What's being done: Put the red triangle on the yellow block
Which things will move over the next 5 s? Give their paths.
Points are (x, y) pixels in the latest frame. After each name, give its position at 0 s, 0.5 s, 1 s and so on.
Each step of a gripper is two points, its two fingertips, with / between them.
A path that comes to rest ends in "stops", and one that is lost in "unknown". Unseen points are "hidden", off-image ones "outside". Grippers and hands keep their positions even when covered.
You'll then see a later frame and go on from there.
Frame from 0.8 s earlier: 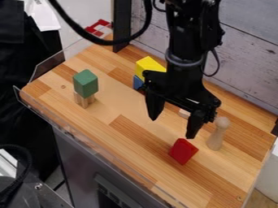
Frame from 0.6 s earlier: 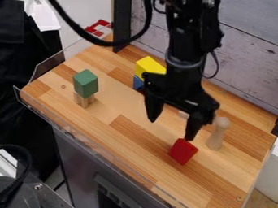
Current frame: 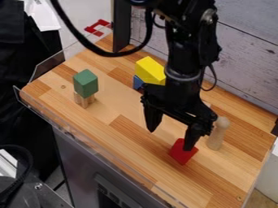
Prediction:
red triangular block: (183, 151) (183, 151) (183, 151) (183, 151) (181, 128) (177, 100) (174, 71) (168, 59) (159, 58) (153, 58) (153, 60)
black robot gripper: (151, 131)/(187, 150) (154, 138)/(188, 158) (159, 141)/(192, 161) (163, 144)/(196, 164) (163, 123)/(194, 140) (162, 96)/(189, 108) (161, 68)/(185, 77) (156, 57)/(178, 64) (147, 56)/(169, 62) (140, 54)/(162, 60) (137, 49)/(166, 56)

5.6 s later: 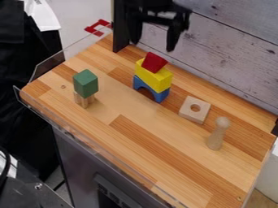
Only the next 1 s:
black robot gripper: (135, 43)/(170, 51) (122, 57)/(158, 66) (109, 71)/(146, 82)

